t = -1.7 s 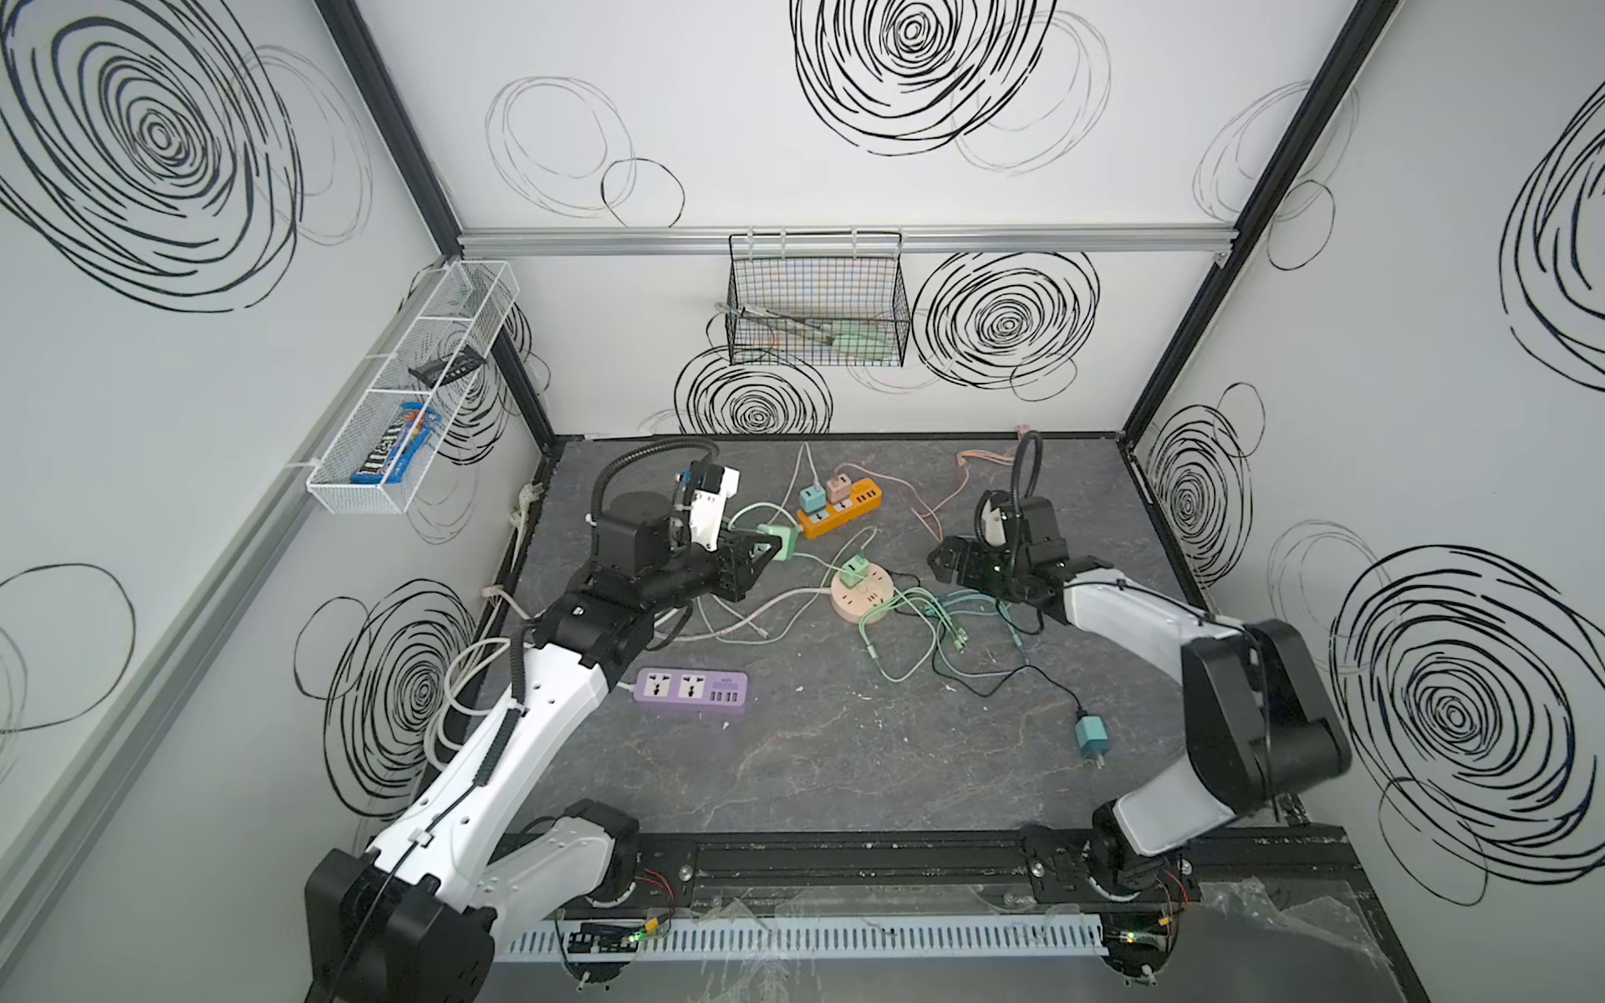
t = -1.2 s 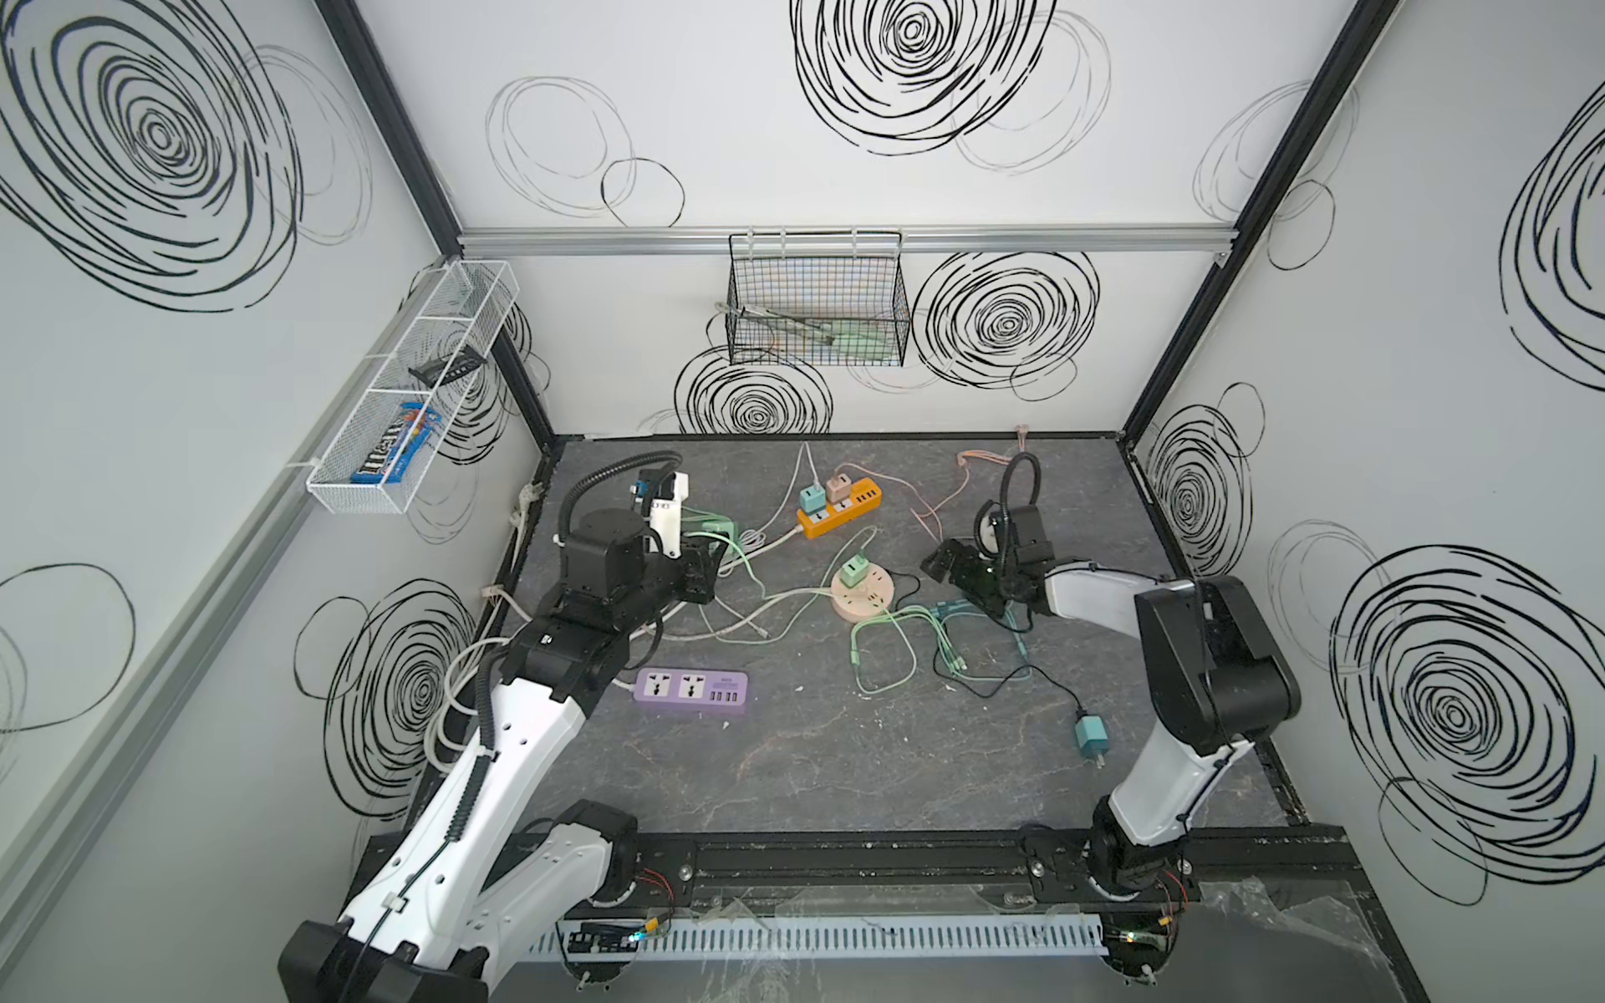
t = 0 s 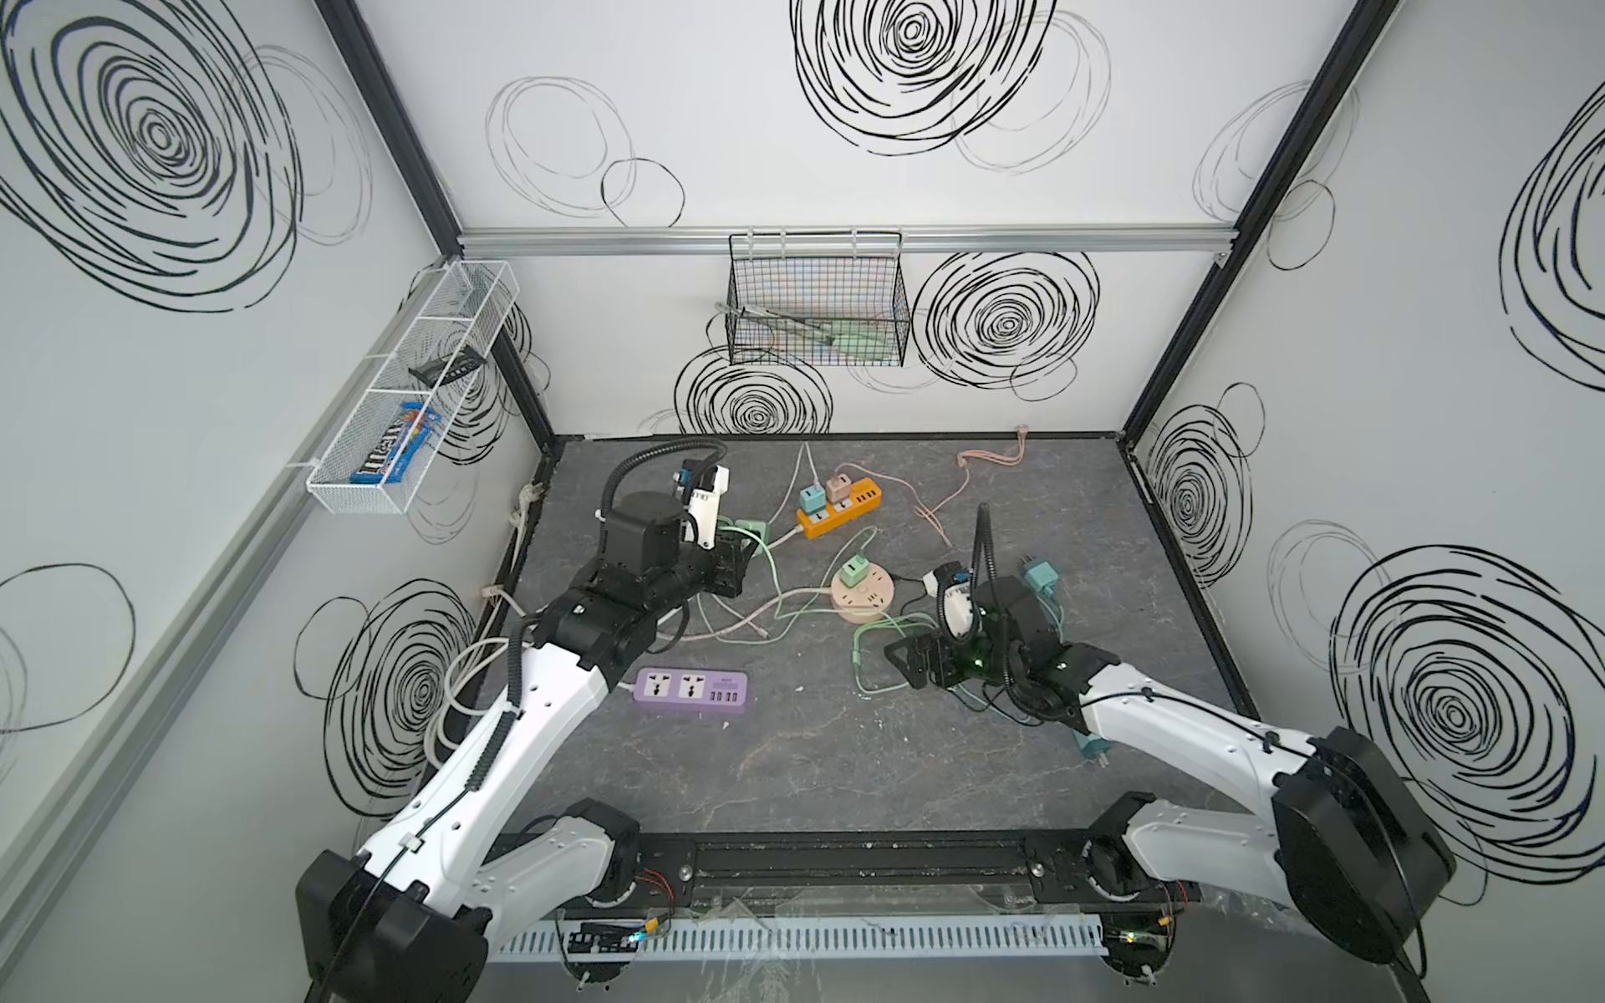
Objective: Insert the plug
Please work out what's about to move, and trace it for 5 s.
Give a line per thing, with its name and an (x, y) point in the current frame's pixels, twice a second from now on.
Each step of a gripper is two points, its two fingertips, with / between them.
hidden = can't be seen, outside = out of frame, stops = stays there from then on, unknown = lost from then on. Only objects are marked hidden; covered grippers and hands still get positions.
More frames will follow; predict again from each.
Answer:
green plug with green cable: (747, 534) (742, 534) (794, 513) (880, 481) hidden hidden hidden hidden hidden hidden hidden
left gripper: (755, 537)/(745, 554) (752, 537)/(741, 552) (804, 516)/(792, 529) (887, 483)/(873, 499) (915, 508)/(898, 528) (908, 545)/(889, 568) (899, 566)/(879, 589) (889, 574)/(869, 597) (885, 576)/(864, 598) (887, 582)/(864, 605) (885, 589)/(863, 612)
right gripper: (888, 657)/(905, 637) (910, 651)/(916, 631) (1015, 539)/(1021, 519) (1094, 427)/(1102, 412) (1080, 451)/(1086, 434) (1065, 510)/(1070, 486) (1064, 545)/(1060, 508) (1063, 557)/(1052, 512) stops

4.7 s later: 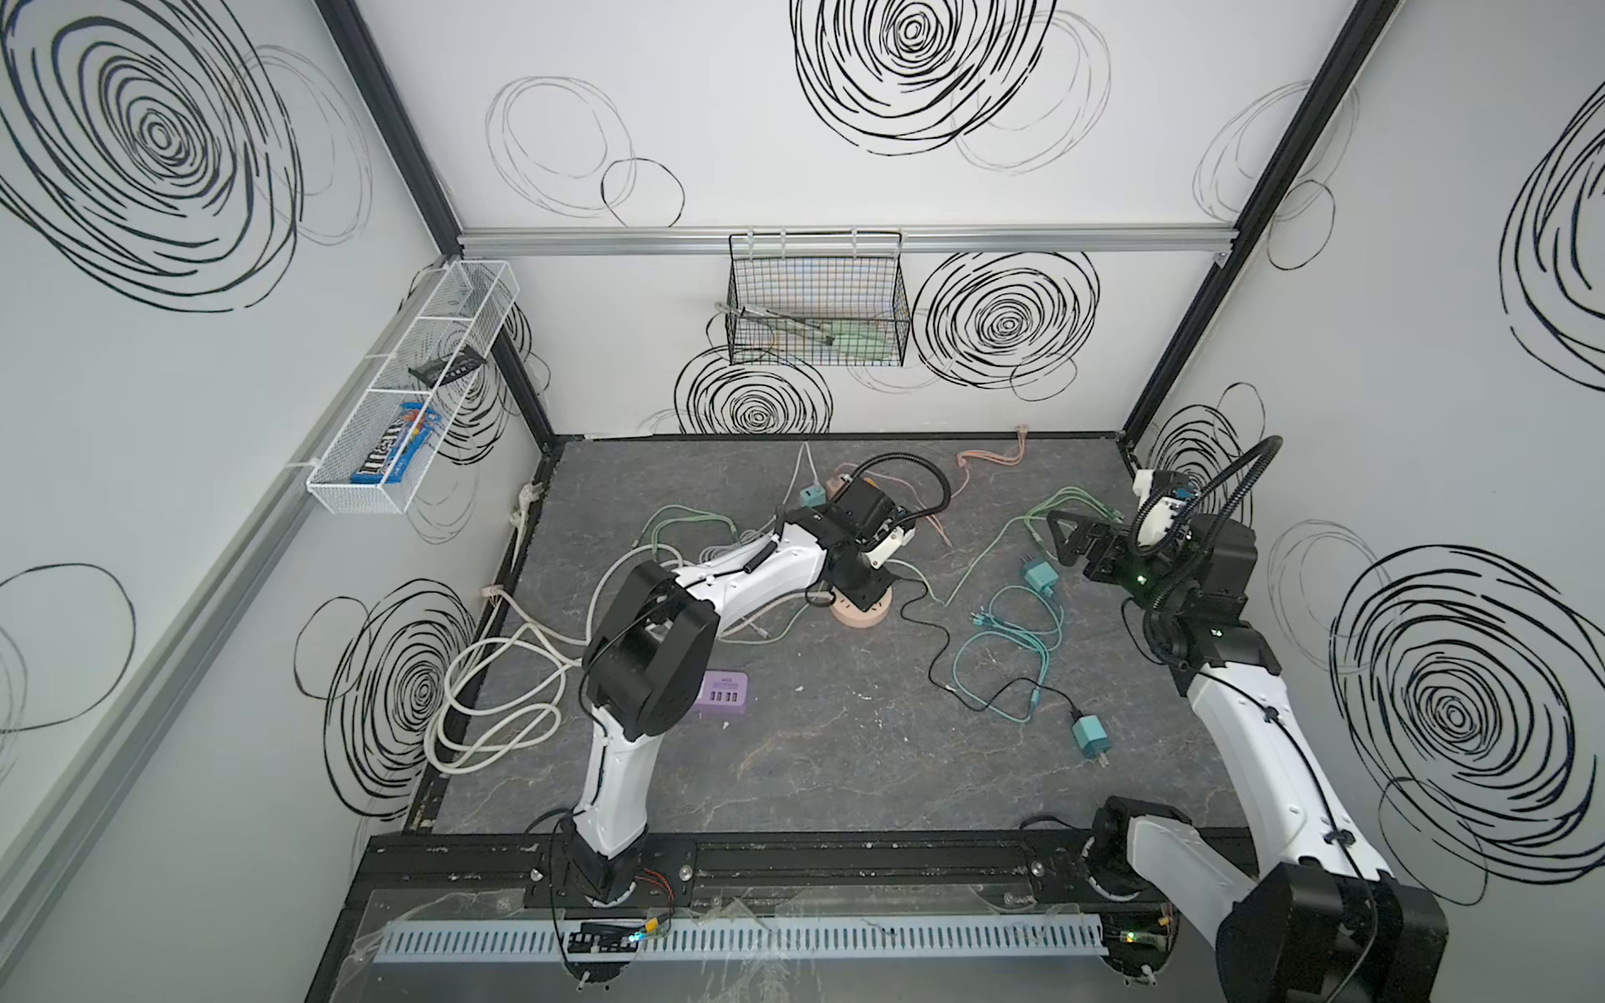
round pink power socket: (860, 599) (860, 599) (850, 571) (846, 568) stops
purple power strip: (690, 687) (690, 687) (690, 687) (690, 687) (690, 687) (690, 687) (690, 687) (693, 687) (741, 689) (811, 699) (846, 705)
left gripper: (888, 587)/(865, 609) (883, 592)/(860, 614) (874, 566)/(852, 587) (855, 559)/(838, 589) (835, 553)/(825, 591) (771, 561)/(759, 601) (676, 591)/(657, 627) (674, 635)/(649, 672) (739, 646)/(711, 676) (810, 643)/(781, 672) (853, 632)/(826, 660)
right gripper: (1063, 559)/(1051, 514) (1061, 559)/(1048, 514) (1060, 559)/(1047, 514) (1050, 562)/(1036, 516) (1041, 565)/(1024, 518) (1007, 574)/(989, 526) (958, 586)/(938, 537) (960, 584)/(941, 537) (964, 587)/(950, 537) (983, 588)/(973, 540) (1011, 603)/(1007, 559)

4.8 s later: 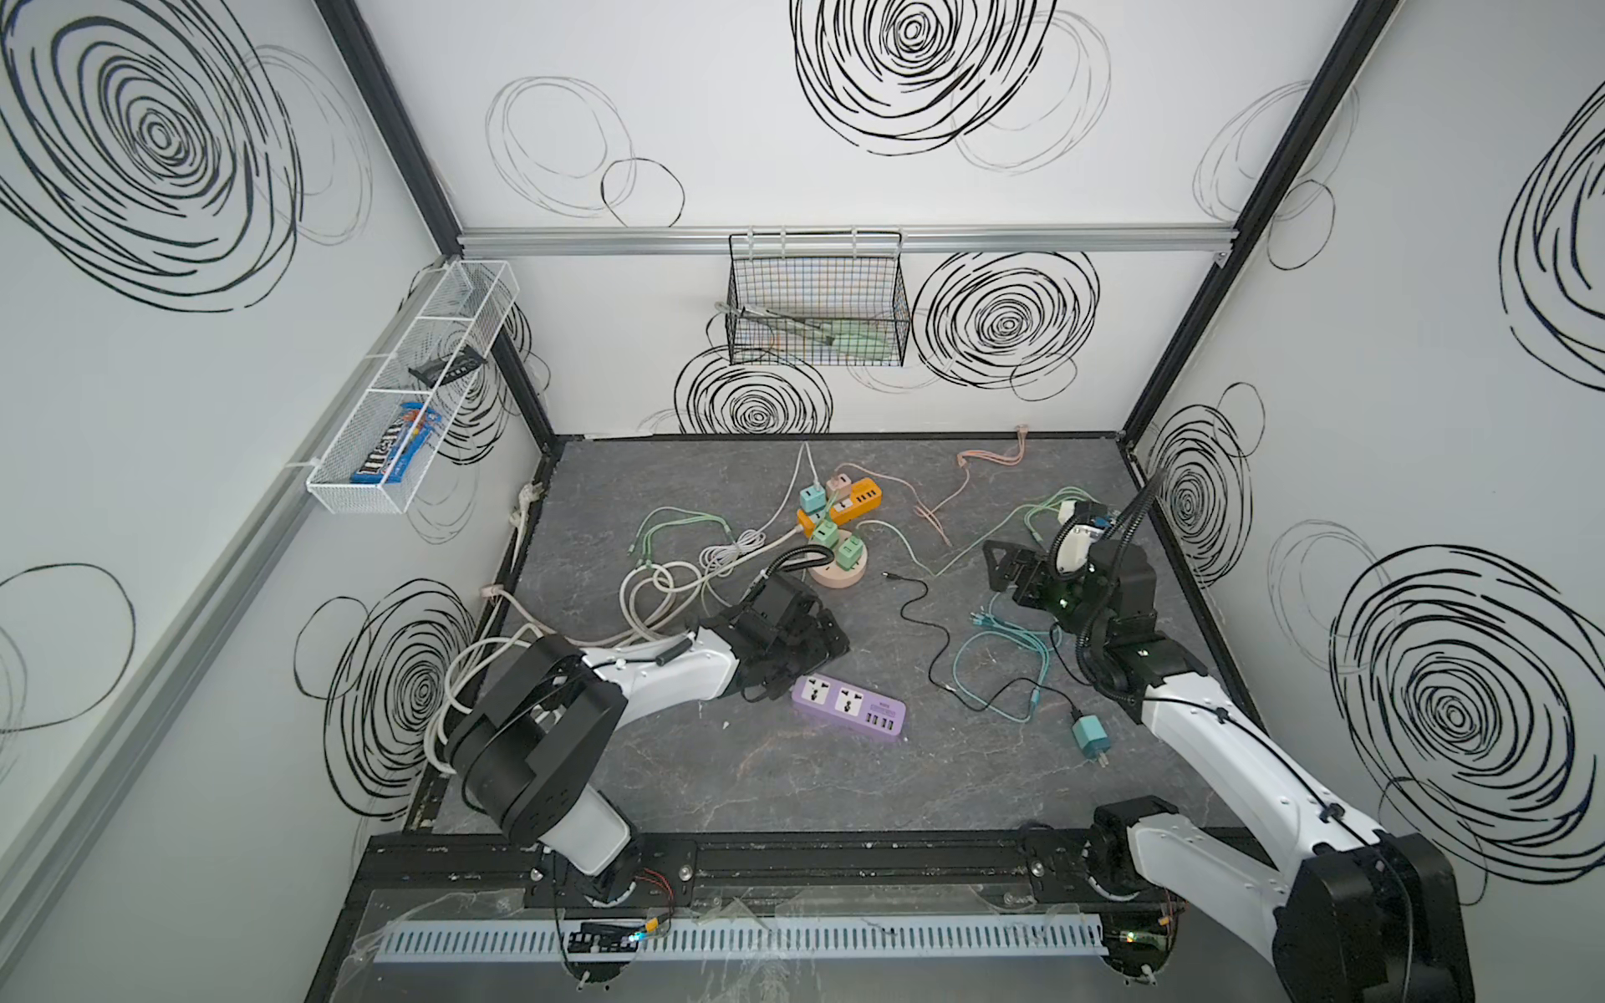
teal plug with black cable: (1091, 735) (1091, 735) (1091, 735) (1091, 735) (1037, 706) hidden hidden hidden hidden hidden (941, 624)
left gripper: (848, 642)/(818, 670) (859, 622)/(836, 651) (868, 604)/(863, 644) (871, 607)/(863, 649) (852, 599)/(843, 641) (835, 591)/(828, 633) (831, 589)/(825, 630) (827, 587)/(821, 628) (826, 587)/(820, 627) (829, 586)/(821, 626) (846, 580)/(826, 626)
right gripper: (993, 589)/(986, 542) (1026, 619)/(1028, 580) (1026, 652)/(1048, 624) (997, 661)/(1024, 633) (948, 659)/(965, 628) (928, 666)/(936, 633) (942, 687)/(946, 651) (955, 707)/(956, 670) (961, 717)/(961, 679) (961, 710)/(966, 680) (931, 643)/(953, 633)

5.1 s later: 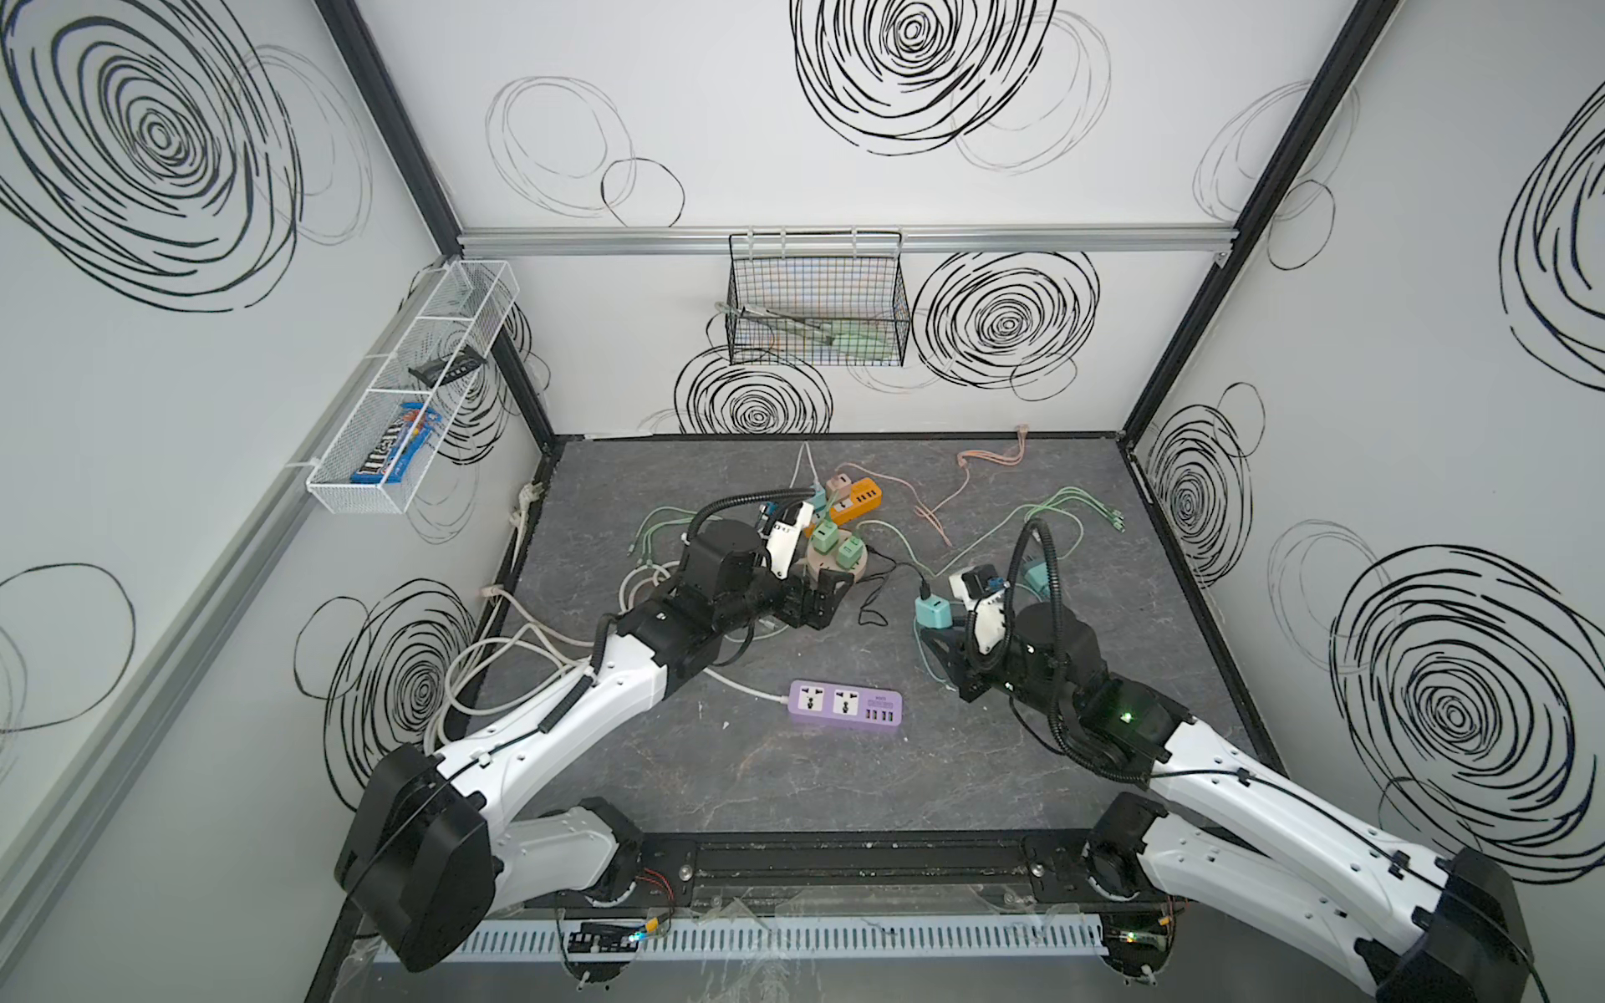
purple power strip: (845, 705) (845, 705) (845, 705) (845, 705) (845, 705) (845, 705) (843, 710) (846, 688) (846, 665) stops
teal plug with black cable: (933, 612) (898, 632) (885, 639) (881, 642) (749, 568) (609, 489) hidden (675, 514) hidden hidden (806, 617)
left gripper: (850, 579)/(828, 627) (880, 609)/(848, 657) (883, 629)/(868, 657) (885, 634)/(870, 659) (761, 569)/(741, 581) (627, 499)/(602, 496) (620, 513)/(595, 509) (669, 529)/(648, 524) (745, 581)/(729, 598) (789, 597)/(773, 620) (813, 613)/(797, 635)
right gripper: (923, 629)/(946, 619) (895, 649)/(910, 627) (885, 657)/(898, 632) (878, 666)/(903, 625) (868, 701)/(879, 647) (858, 737)/(853, 672) (833, 737)/(833, 683) (836, 713)/(839, 664) (864, 686)/(859, 641) (897, 678)/(881, 630) (924, 670)/(902, 615)

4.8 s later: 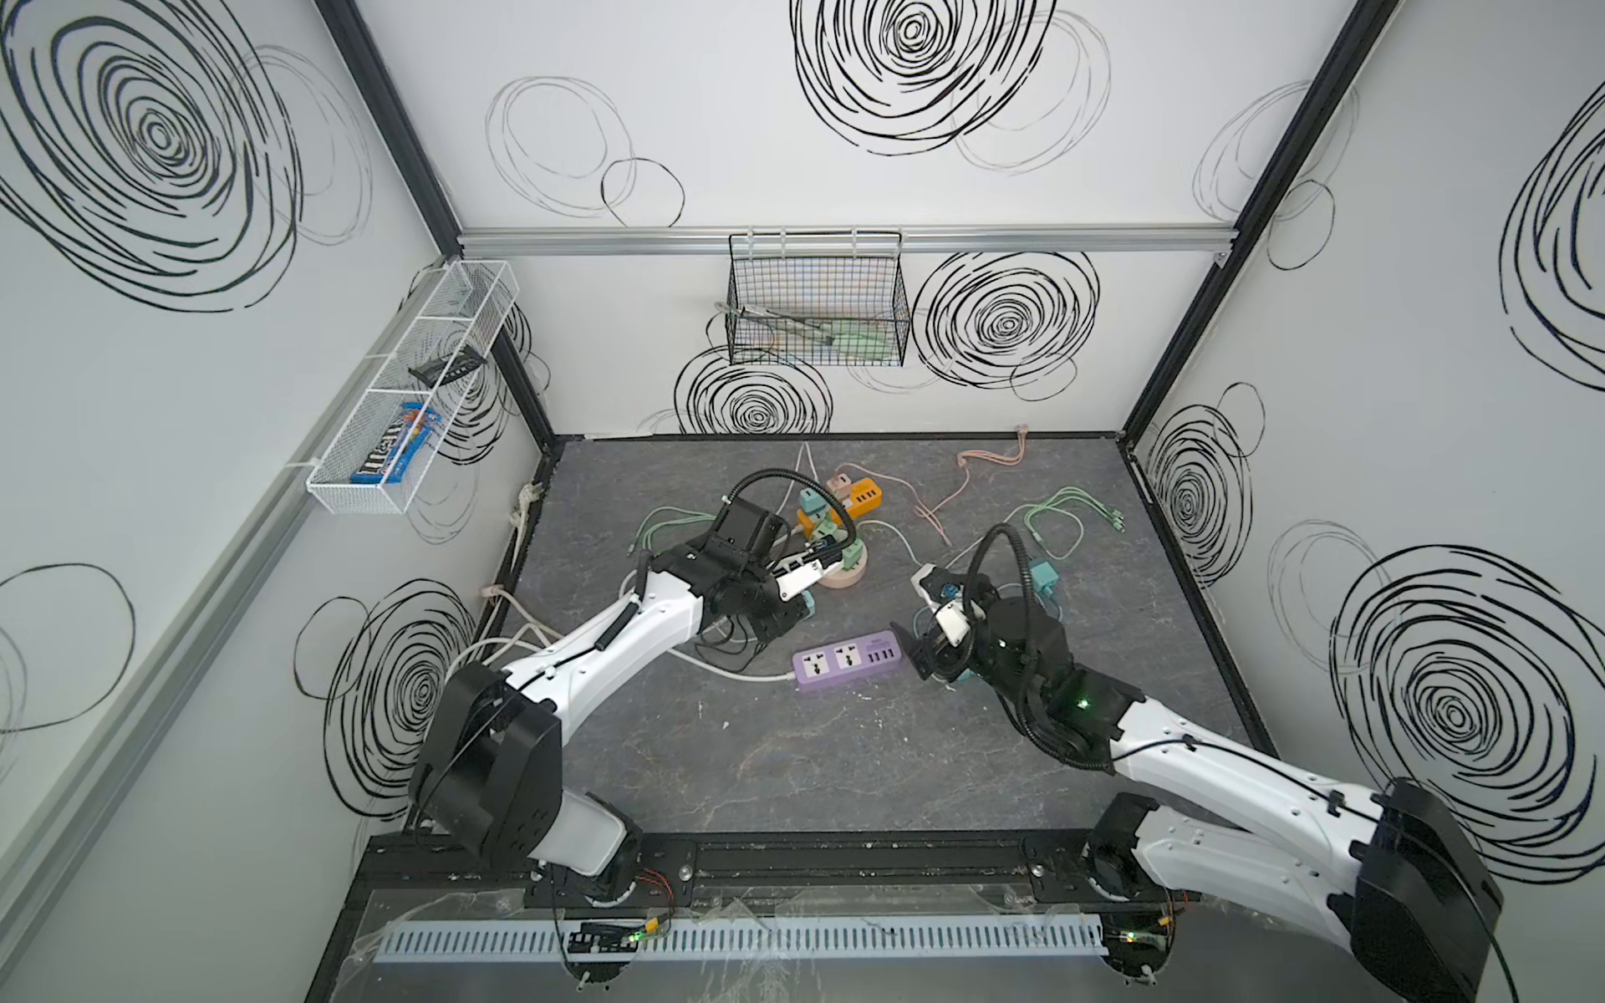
teal plug with black cable: (802, 602) (810, 639) stops
left gripper: (810, 599)/(795, 622) (818, 634)/(800, 654) (818, 642)/(800, 662) (820, 639)/(802, 662) (818, 641)/(801, 664) (819, 638)/(787, 667) (805, 609)/(768, 649) (767, 544)/(751, 599) (756, 534)/(745, 591) stops
right gripper: (918, 675)/(895, 624) (933, 662)/(913, 602) (930, 667)/(910, 607) (930, 667)/(910, 607) (930, 667)/(910, 609) (938, 658)/(922, 603) (956, 636)/(949, 587) (981, 603)/(988, 564) (975, 587)/(984, 551) (953, 614)/(955, 577) (943, 654)/(946, 614)

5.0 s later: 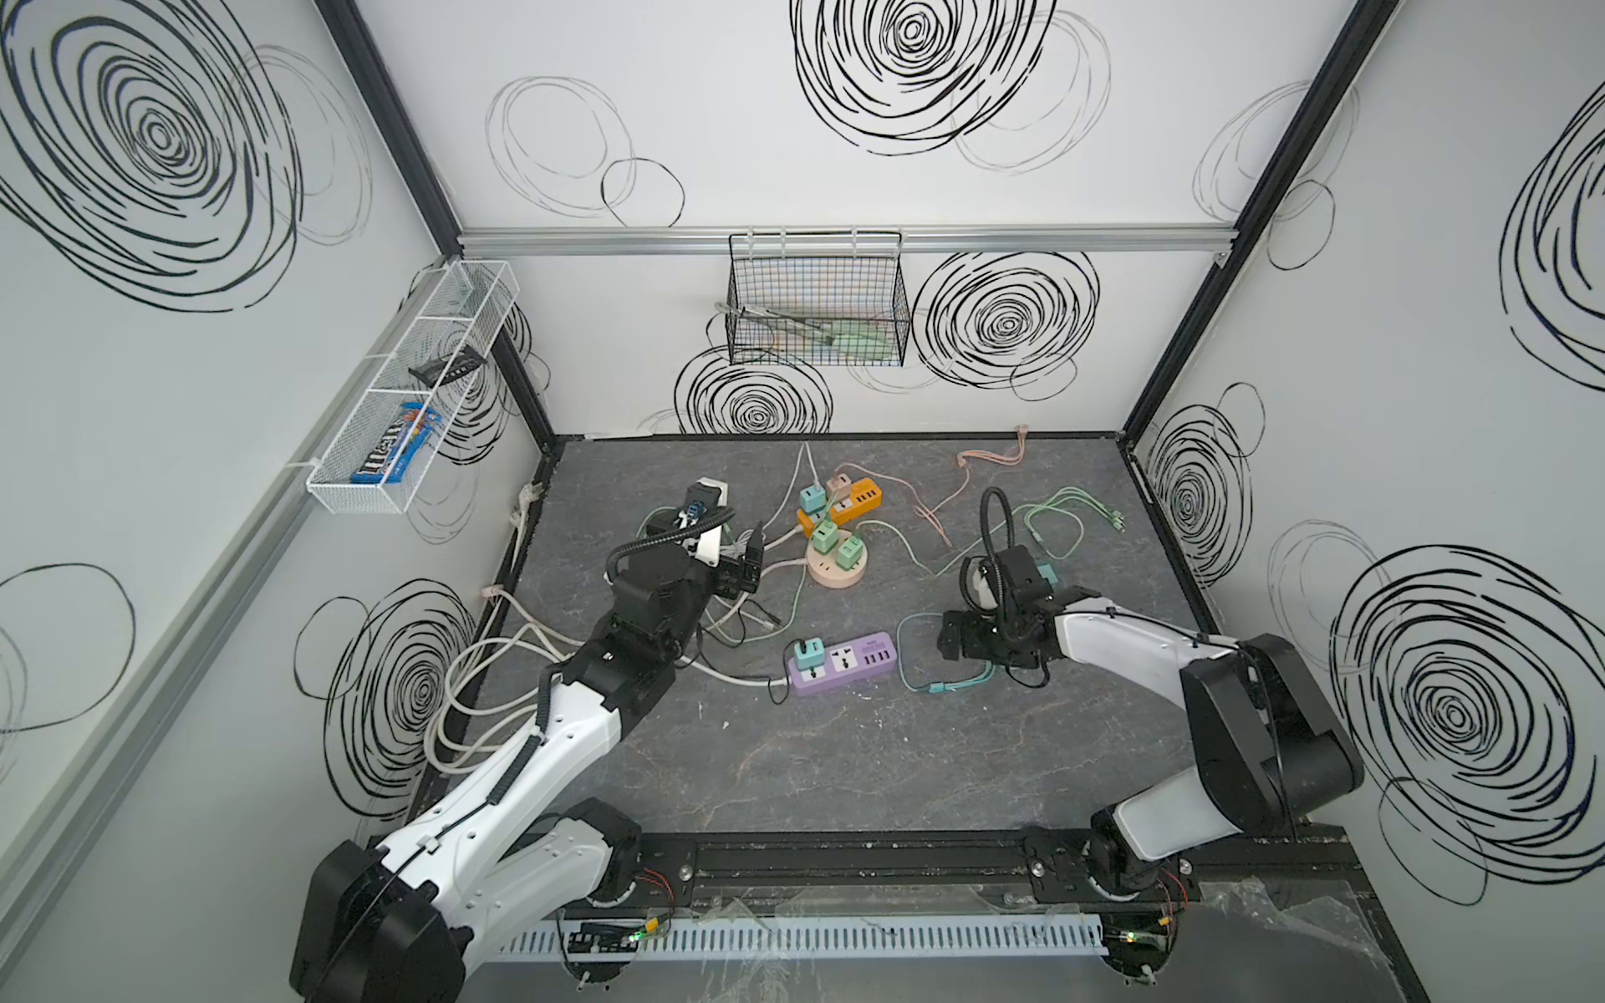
teal plug with teal cable: (1041, 577) hidden hidden hidden hidden hidden hidden hidden (925, 579) (912, 565) (898, 552)
left gripper: (760, 529)/(752, 584) (770, 547)/(760, 594) (773, 548)/(761, 596) (776, 549)/(764, 597) (781, 550)/(768, 598) (784, 552)/(771, 600) (787, 554)/(774, 601) (838, 561)/(823, 598) (911, 568)/(896, 591) (915, 560)/(900, 579) (905, 552)/(889, 569)
right gripper: (943, 654)/(946, 614) (935, 675)/(943, 632) (966, 638)/(971, 598) (992, 611)/(994, 574) (992, 615)/(994, 579) (983, 614)/(984, 579) (977, 621)/(975, 592) (957, 614)/(962, 591) (922, 602)/(940, 581) (942, 621)/(947, 587) (969, 657)/(958, 611)

